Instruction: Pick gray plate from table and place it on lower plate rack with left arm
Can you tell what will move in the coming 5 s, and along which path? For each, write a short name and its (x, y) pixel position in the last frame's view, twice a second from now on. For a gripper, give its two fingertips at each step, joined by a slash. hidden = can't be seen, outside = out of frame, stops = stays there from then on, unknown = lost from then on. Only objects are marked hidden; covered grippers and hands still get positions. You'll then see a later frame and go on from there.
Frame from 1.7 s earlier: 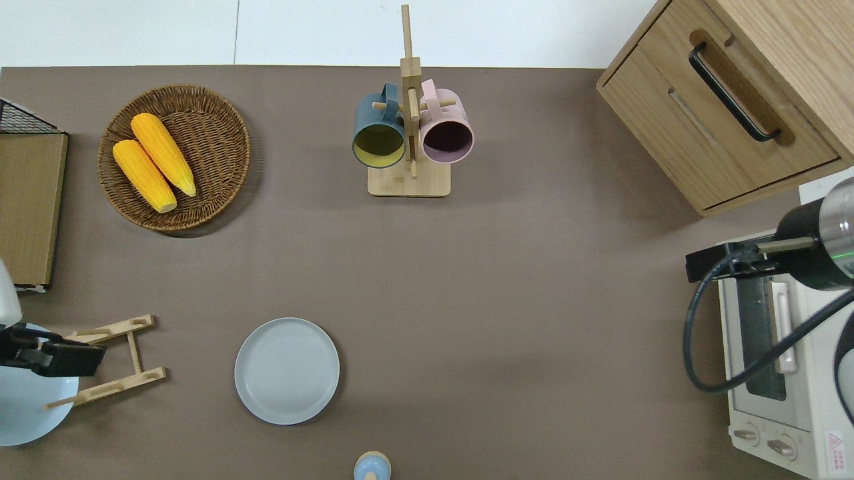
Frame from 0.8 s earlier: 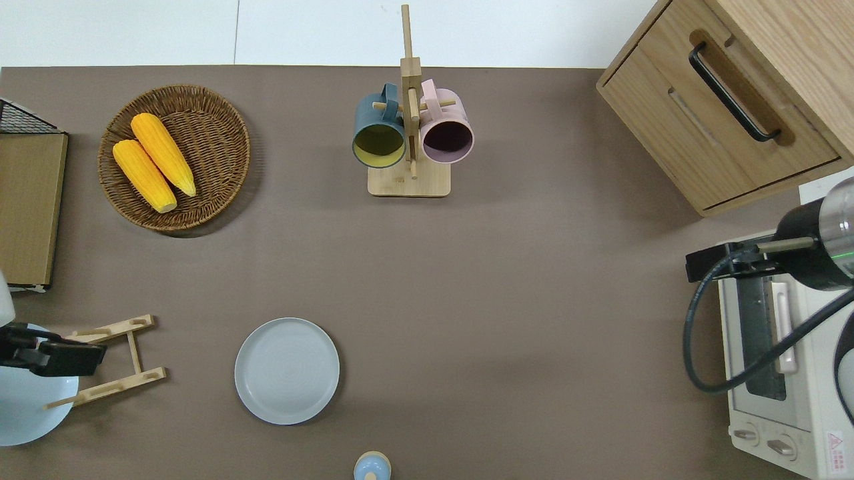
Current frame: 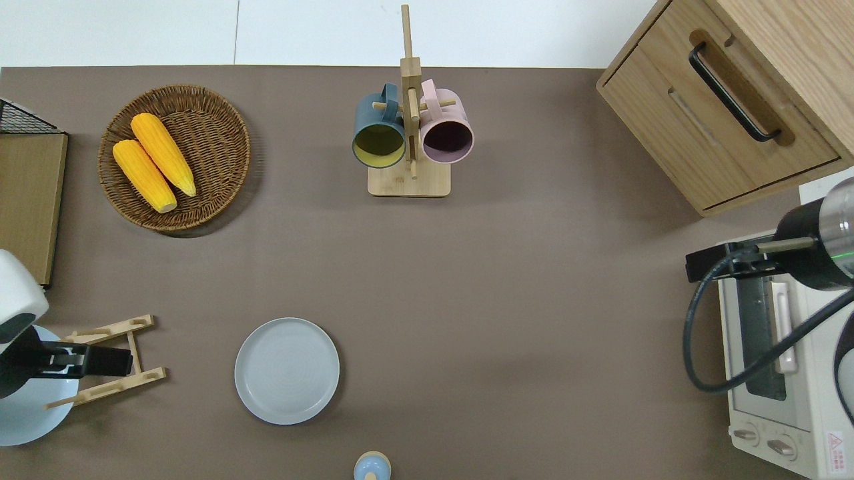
robot's left gripper: (130, 367)/(56, 366) (177, 386)/(112, 385) (214, 392)/(156, 391) (232, 391)/(178, 389) (242, 391)/(190, 389) (251, 388)/(201, 385) (264, 378)/(216, 375) (277, 375)/(231, 372) (265, 371)/(246, 370) (259, 371)/(254, 371) (256, 376)/(251, 376)

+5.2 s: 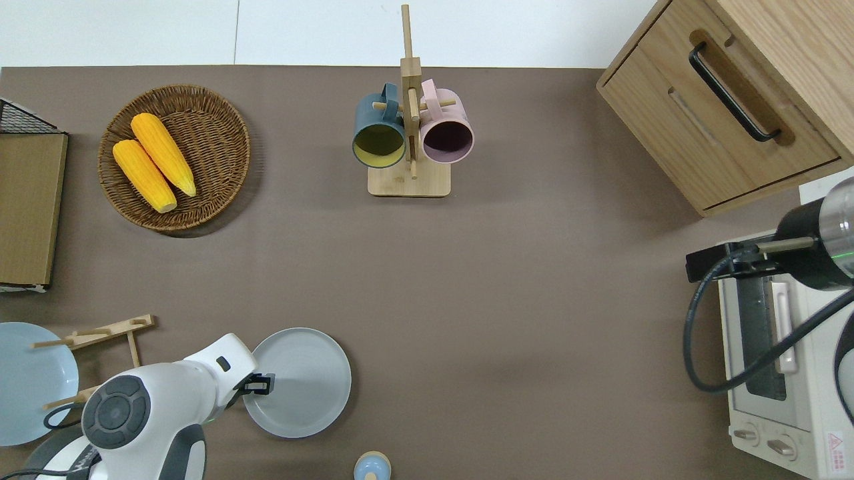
gray plate: (298, 383) (280, 384) (226, 385) (159, 386) (101, 388) (64, 387) (40, 384) (34, 377) (41, 367) (56, 354) (71, 352)
robot's left gripper: (252, 378)/(247, 378) (238, 380)/(233, 380) (176, 383)/(170, 383) (92, 386)/(84, 386) (16, 387)/(7, 387) outside outside outside outside (6, 398)/outside (20, 396)/(14, 401)

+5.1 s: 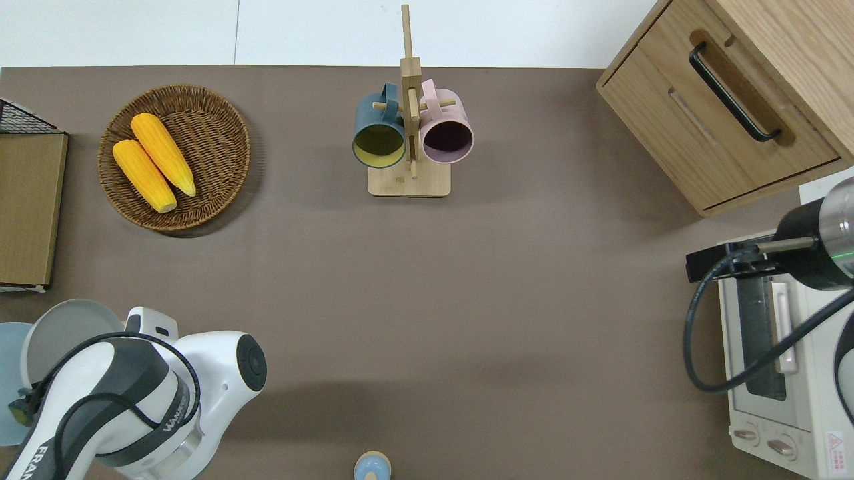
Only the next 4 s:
gray plate: (73, 352) (91, 355) (91, 357) (92, 358) (95, 359) hidden hidden (95, 359) (95, 359)
robot's left gripper: (24, 396)/(18, 401) (46, 393)/(41, 397) (56, 388)/(31, 404) (72, 377)/(17, 411) (67, 346)/outside (81, 335)/outside (125, 340)/(29, 352) (128, 348)/(41, 338) (141, 339)/(58, 324)

